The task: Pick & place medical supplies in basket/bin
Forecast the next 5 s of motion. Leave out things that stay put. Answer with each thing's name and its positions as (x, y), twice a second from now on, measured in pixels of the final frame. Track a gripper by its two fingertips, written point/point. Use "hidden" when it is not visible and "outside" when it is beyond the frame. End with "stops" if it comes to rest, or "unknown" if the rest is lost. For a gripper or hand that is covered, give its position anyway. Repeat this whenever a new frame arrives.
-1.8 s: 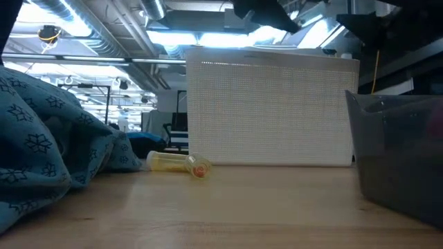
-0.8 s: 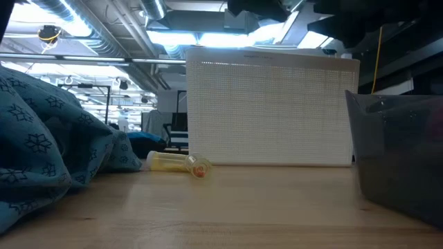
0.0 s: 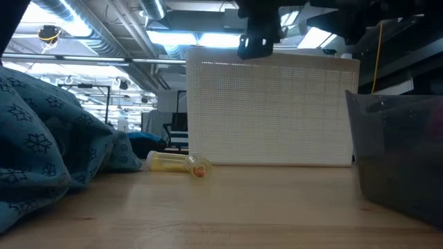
clear pill bottle: (289, 21) (291, 23) (292, 22) (293, 15) (296, 15) (297, 15) (298, 16) (301, 9) (364, 8) hidden hidden
left gripper: (276, 33)/(280, 26) (278, 32)/(282, 26) (279, 29)/(282, 23) (279, 22)/(282, 16) (284, 22)/(287, 16) (285, 22)/(288, 16) (270, 24)/(270, 18) (234, 28)/(232, 23) (223, 53)/(218, 46) (244, 56)/(237, 50) (251, 54)/(243, 49)
right gripper: (307, 22)/(310, 3) (309, 25)/(309, 8) (310, 27)/(308, 11) (308, 26)/(308, 9) (307, 24)/(308, 9) (307, 22)/(308, 11) (308, 22)/(308, 12) (309, 15)/(313, 5) (371, 18)/(376, 2) outside outside

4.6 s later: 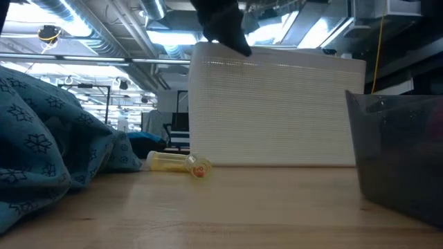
white perforated basket: (275, 107) (274, 106) (270, 105) (267, 105) (266, 104) (264, 102) (262, 104) (258, 109) (255, 111) stops
left gripper: (249, 55)/(242, 50) (251, 53)/(244, 48) (252, 56)/(245, 50) (251, 59)/(244, 52) (238, 68)/(232, 59) (234, 61)/(228, 53) (225, 57)/(220, 51) (211, 66)/(206, 60) (205, 68)/(200, 63) (204, 67)/(199, 62) (210, 39)/(205, 35)

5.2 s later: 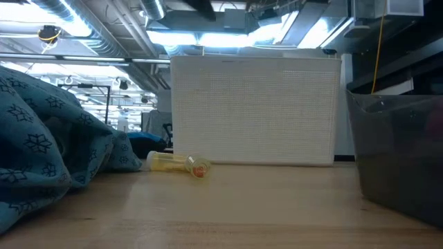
yellow pill bottle with white cap: (170, 162) (170, 162) (170, 162) (170, 162) (170, 162) (170, 162) (170, 162) (169, 162) (168, 160) (169, 141) (188, 96)
yellow pill bottle with red capsules: (198, 167) (198, 167) (198, 167) (198, 167) (198, 167) (198, 167) (198, 167) (198, 167) (201, 168) (207, 173) (209, 172)
left gripper: (214, 21)/(210, 18) (156, 14)/(167, 15) (156, 68)/(169, 64) (156, 121)/(171, 112) (156, 156)/(172, 144) (156, 164)/(170, 152) (156, 170)/(169, 159) (156, 173)/(168, 163) (154, 170)/(165, 162) (154, 151)/(163, 143) (174, 105)/(180, 98)

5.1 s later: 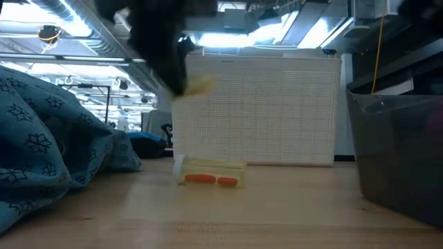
yellow pill bottle with white cap: (192, 87) (218, 26) (230, 1) (232, 1) (237, 1) (243, 1) (244, 1) (244, 1) (241, 1) (256, 2) (297, 7)
left gripper: (179, 96)/(183, 89) (206, 29)/(210, 25) outside outside outside outside outside outside outside outside (212, 31)/(209, 27)

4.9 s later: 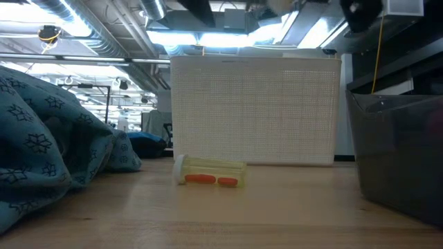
yellow pill bottle with white cap: (278, 3) (423, 31) hidden hidden hidden hidden hidden hidden hidden hidden hidden
left gripper: (213, 27)/(210, 23) (210, 60)/(201, 57) (216, 59)/(206, 56) (217, 58)/(207, 56) (217, 58)/(206, 55) (216, 57)/(206, 54) (214, 54)/(206, 51) (213, 51)/(206, 48) (226, 44)/(219, 41) (236, 57)/(230, 53) (228, 85)/(224, 80)
right gripper: outside (431, 46)/(433, 21) outside outside outside outside outside outside outside (340, 16)/(333, 5) (334, 14)/(328, 2)

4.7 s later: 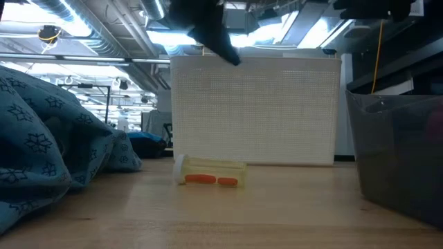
yellow pill bottle with red capsules: (210, 172) (210, 172) (210, 172) (210, 172) (210, 172) (213, 162) (236, 95) (265, 11) (263, 1) hidden hidden
left gripper: (237, 65)/(232, 61) (224, 95)/(219, 90) (204, 125)/(197, 122) (198, 147)/(196, 141) (192, 169)/(196, 159) (191, 175)/(199, 164) (221, 109)/(225, 102) (254, 26)/(257, 20) (254, 6)/(256, 2) stops
right gripper: (340, 16)/(333, 5) (331, 12)/(325, 1) outside outside outside outside outside outside outside outside outside

